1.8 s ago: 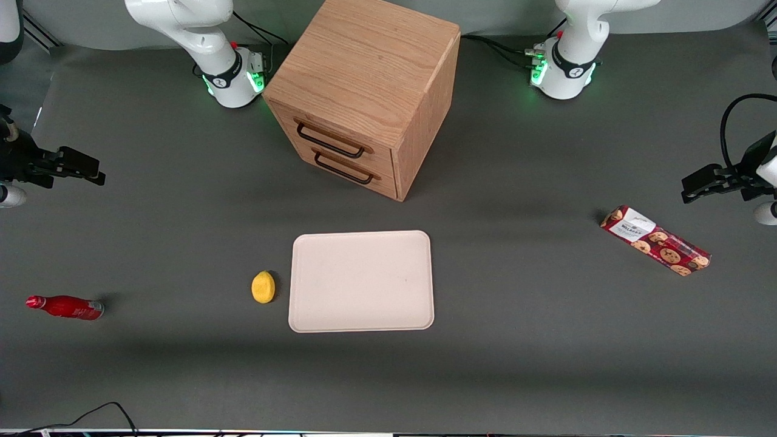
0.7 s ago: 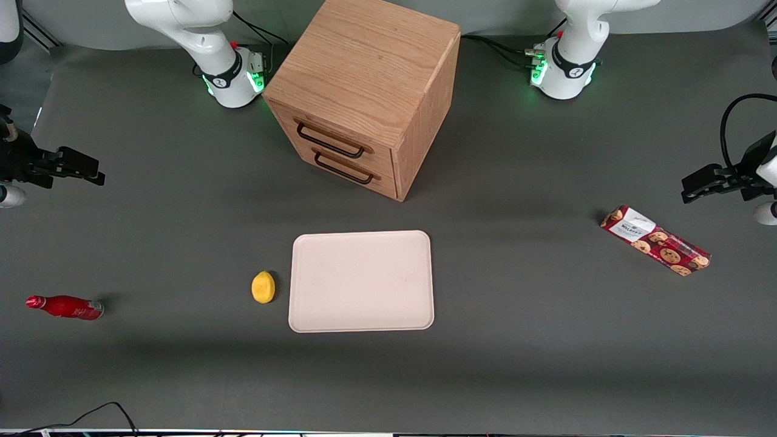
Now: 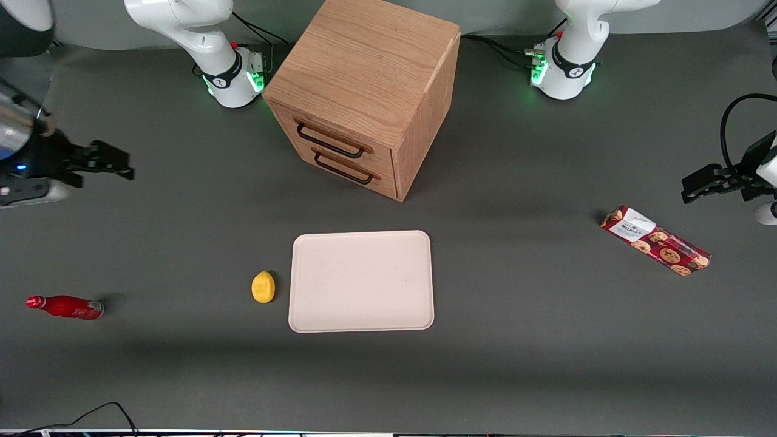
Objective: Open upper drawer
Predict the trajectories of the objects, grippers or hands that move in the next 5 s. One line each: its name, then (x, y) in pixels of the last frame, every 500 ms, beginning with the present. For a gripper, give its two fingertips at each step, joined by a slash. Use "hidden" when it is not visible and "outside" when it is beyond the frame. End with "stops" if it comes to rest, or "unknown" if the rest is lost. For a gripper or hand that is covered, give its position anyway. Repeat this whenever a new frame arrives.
gripper: (85, 183)/(131, 176) (169, 167)/(214, 148) (244, 142)/(282, 115) (266, 149)/(302, 122) (283, 147)/(315, 117) (298, 166)/(321, 131) (302, 167)/(322, 131) (304, 178)/(324, 145) (310, 172)/(329, 140) (316, 172)/(334, 140) (317, 176)/(335, 145)

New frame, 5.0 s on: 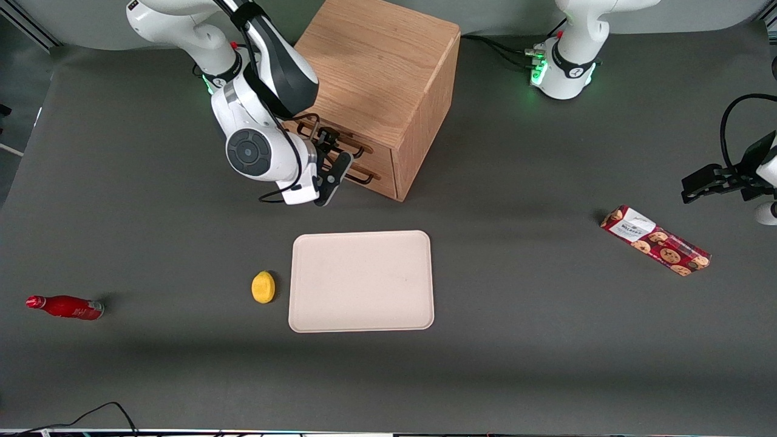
upper wooden drawer: (363, 89) (363, 89) (356, 101) (349, 114) (341, 127) (334, 140) (327, 151) (321, 162) (316, 171) (313, 176) (311, 178)
gripper: (317, 176)/(335, 145) (318, 177)/(335, 146) (313, 187)/(331, 156) (306, 206)/(324, 175) (296, 221)/(313, 189) (288, 234)/(305, 202) (278, 248)/(296, 216) (268, 259)/(286, 227) (260, 266)/(278, 234) (251, 272)/(269, 241) (250, 272)/(268, 240)

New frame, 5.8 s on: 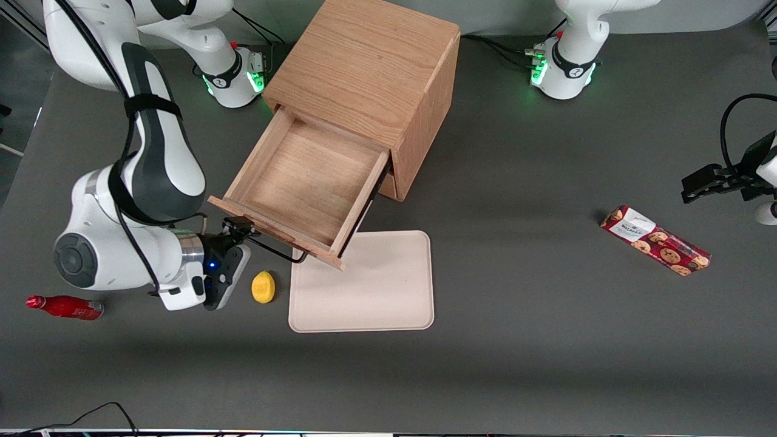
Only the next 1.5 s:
gripper: (240, 269)/(257, 235) (198, 257)/(219, 216) (160, 208)/(198, 185) (103, 181)/(149, 175)

